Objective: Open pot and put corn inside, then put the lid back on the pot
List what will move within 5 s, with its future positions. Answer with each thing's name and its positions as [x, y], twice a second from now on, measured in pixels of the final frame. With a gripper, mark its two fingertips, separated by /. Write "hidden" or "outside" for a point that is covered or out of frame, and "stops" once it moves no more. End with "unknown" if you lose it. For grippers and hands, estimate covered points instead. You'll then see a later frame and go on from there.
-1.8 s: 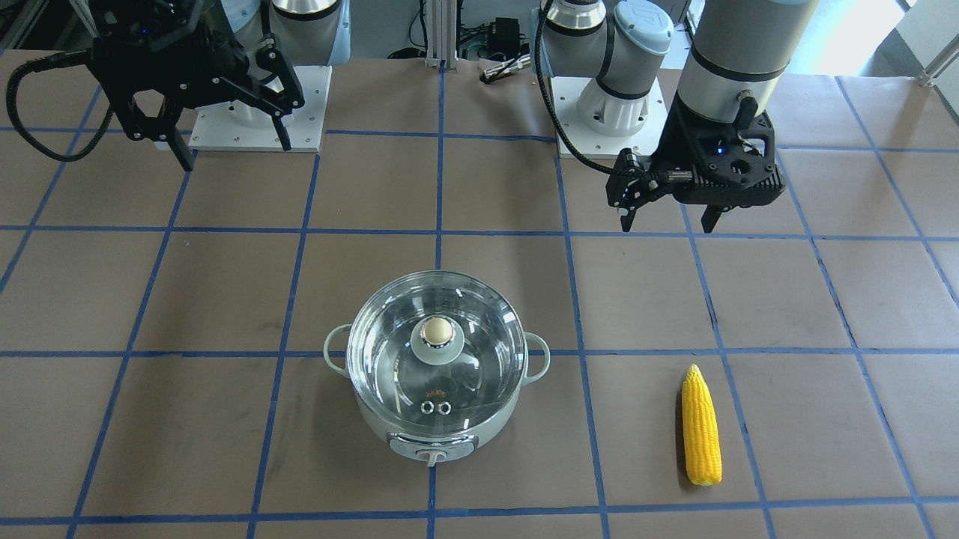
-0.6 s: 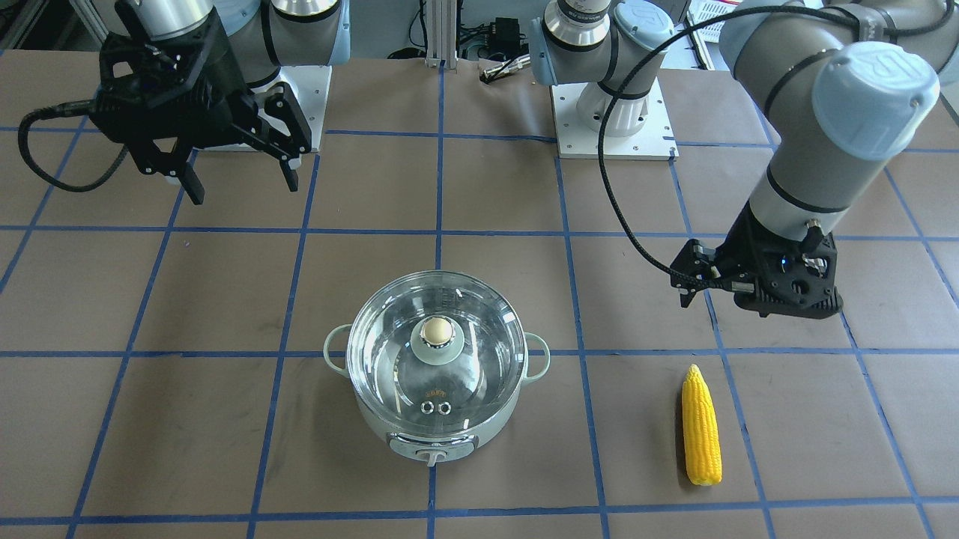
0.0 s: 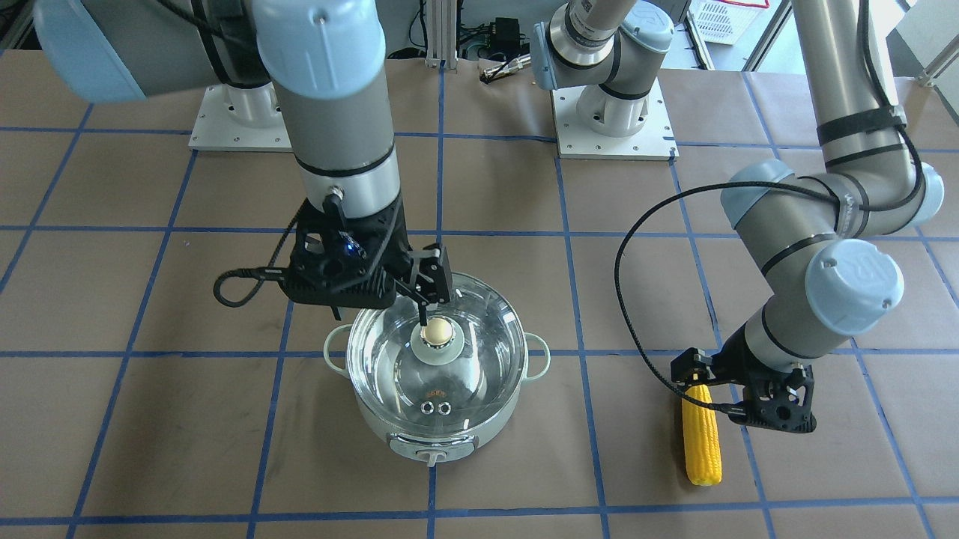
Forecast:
glass pot lid: [436, 349] [436, 349] [411, 342] [328, 320] [245, 298] [166, 280] [93, 267] [20, 255] [19, 255] [23, 253] [49, 256]
yellow corn cob: [700, 427] [700, 427] [700, 422] [700, 406] [701, 390] [663, 374] [565, 358] [467, 342] [452, 354] [444, 360] [441, 360]
robot's left gripper: [741, 399]/[681, 391] [720, 421]/[664, 412] [714, 431]/[662, 422] [702, 432]/[676, 428] [726, 407]/[698, 407] [671, 370]/[648, 372] [557, 345]/[532, 346] [476, 333]/[452, 333] [455, 351]/[433, 351] [455, 356]/[432, 356] [475, 348]/[413, 346]
robot's right gripper: [420, 322]/[342, 315] [477, 356]/[411, 347] [467, 346]/[406, 337] [453, 342]/[418, 338] [376, 305]/[335, 305] [122, 247]/[72, 250] [14, 231]/outside [10, 231]/outside [11, 231]/outside [16, 230]/outside [22, 222]/outside

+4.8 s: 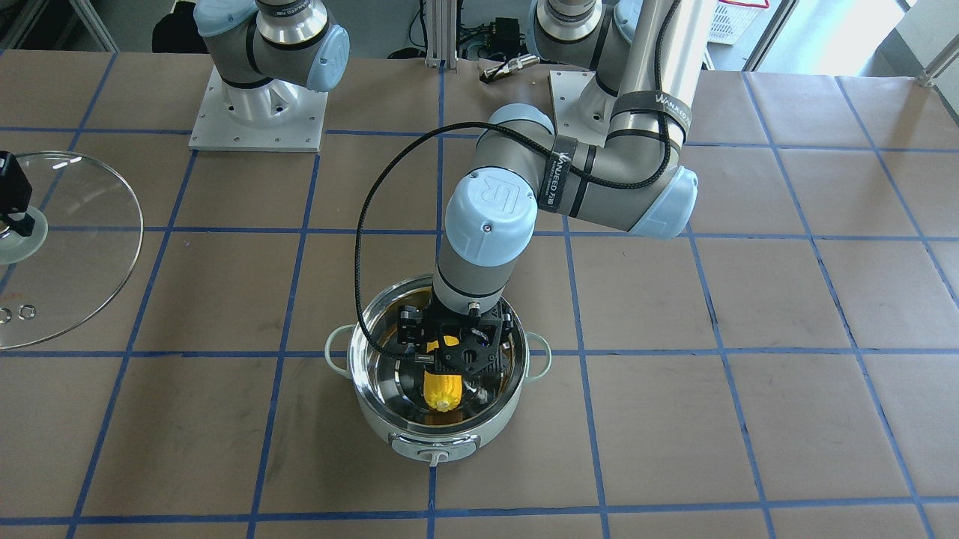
glass pot lid: [27, 250] [100, 270] [173, 290] [255, 311] [408, 340] [445, 342] stops
robot's left gripper: [467, 353]/[421, 352] [480, 336]/[417, 335] [531, 308]/[464, 303] [657, 280]/[587, 279] [710, 241]/[638, 242] [715, 226]/[642, 229] [716, 221]/[643, 223] stops
robot's right gripper: [20, 226]/outside [29, 220]/outside [97, 238]/[49, 238] [267, 291]/[222, 290] [426, 323]/[387, 321] [461, 328]/[425, 324] [461, 332]/[425, 328] stops

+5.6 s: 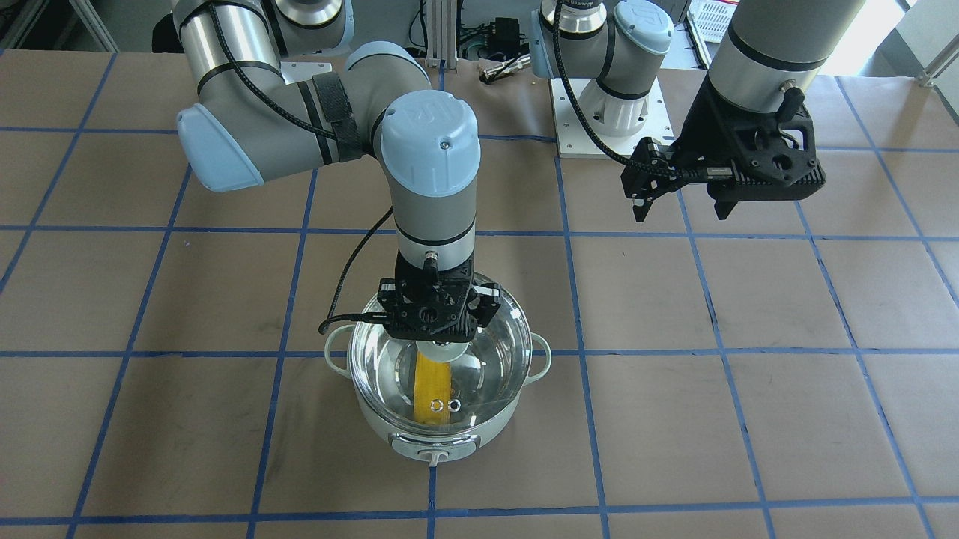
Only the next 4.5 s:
robot's right gripper: [458, 340]/[422, 337] [453, 339]/[414, 336] [455, 339]/[415, 335] [461, 337]/[426, 335] [471, 336]/[419, 333] [452, 332]/[383, 330] [331, 231]/[246, 228] [269, 180]/[180, 178] [250, 181]/[161, 181] [248, 182]/[158, 181]

